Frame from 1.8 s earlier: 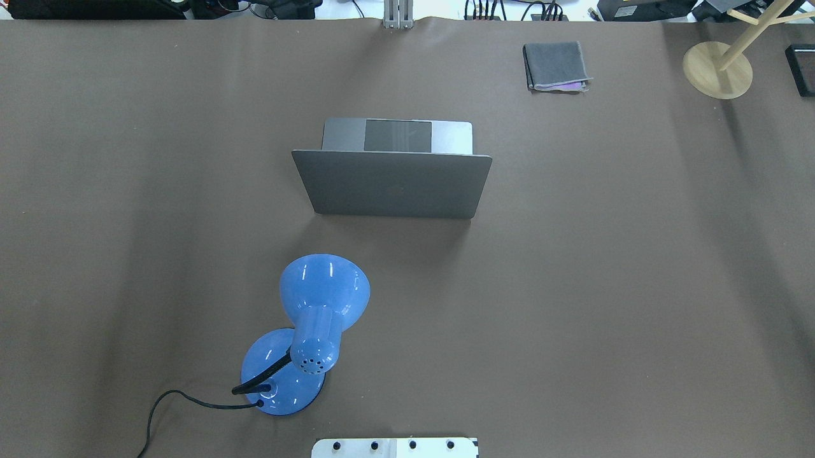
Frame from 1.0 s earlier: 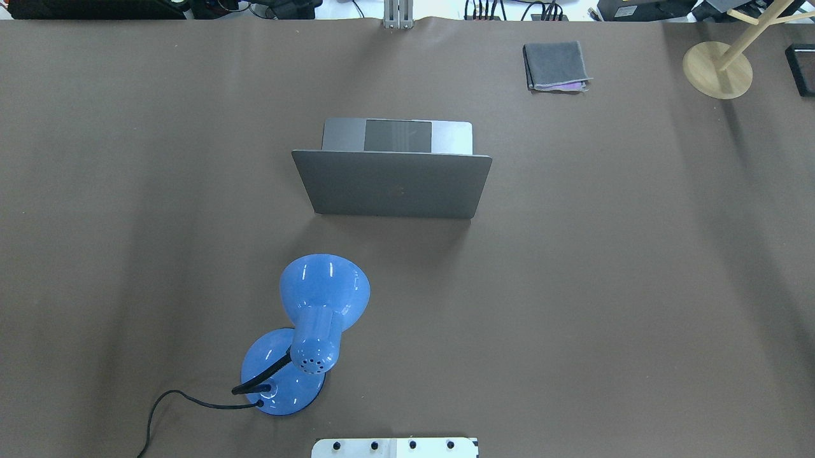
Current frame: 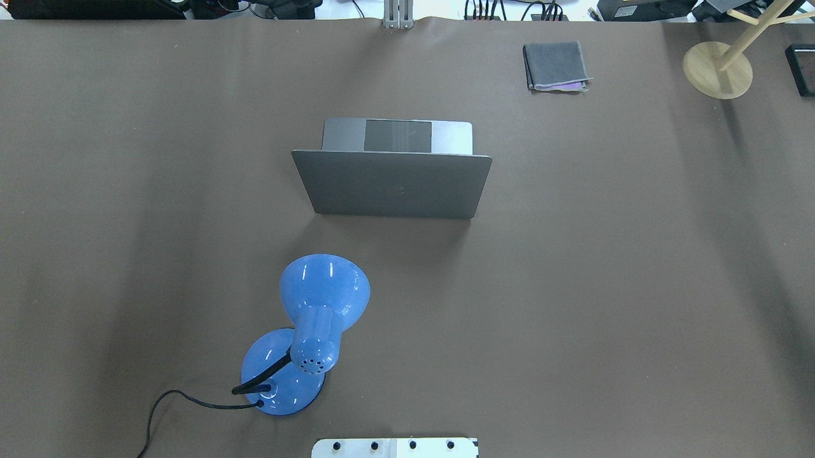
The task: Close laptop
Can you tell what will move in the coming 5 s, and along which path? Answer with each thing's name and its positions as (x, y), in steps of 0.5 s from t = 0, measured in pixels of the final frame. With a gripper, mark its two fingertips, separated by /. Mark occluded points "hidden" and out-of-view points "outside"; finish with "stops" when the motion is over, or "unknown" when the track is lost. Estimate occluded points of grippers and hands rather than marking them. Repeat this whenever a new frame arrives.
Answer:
robot's left gripper: outside outside outside (77, 123)/(79, 124) (182, 167)/(182, 167) (263, 190)/(263, 190) (302, 189)/(302, 189) (321, 194)/(321, 194) (321, 189)/(321, 189) (319, 169)/(319, 169) (316, 145)/(316, 145)
robot's right gripper: outside outside (736, 148)/(778, 134) (654, 179)/(661, 179) (587, 204)/(587, 204) (512, 206)/(512, 206) (483, 190)/(483, 190) (476, 175)/(476, 175) (476, 162)/(476, 162) (477, 154)/(477, 154) (475, 145)/(475, 145)

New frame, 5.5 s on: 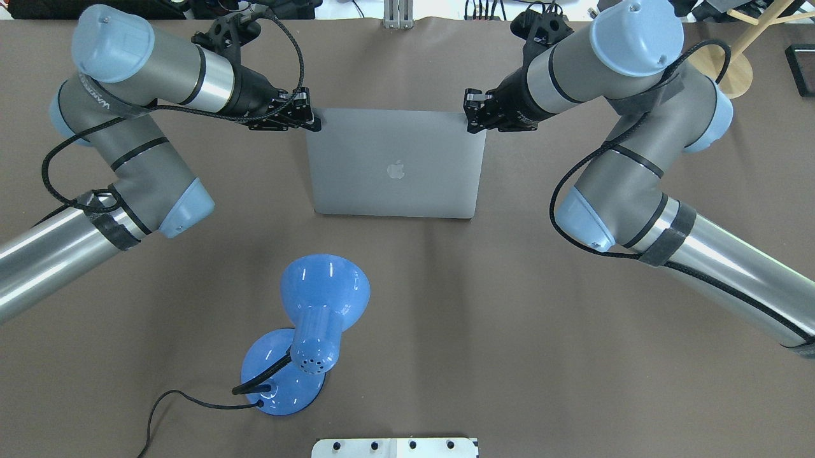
robot's left gripper: (320, 126)/(320, 126) (328, 108)/(328, 108) (332, 111)/(332, 111) (335, 114)/(335, 114) (326, 104)/(326, 104) (196, 103)/(226, 103) outside/(43, 120) outside outside outside outside
robot's right gripper: (471, 127)/(471, 127) (466, 115)/(466, 115) (470, 113)/(470, 113) (470, 112)/(470, 112) (486, 100)/(486, 100) (580, 95)/(600, 97) (715, 126)/(760, 123) outside outside outside outside

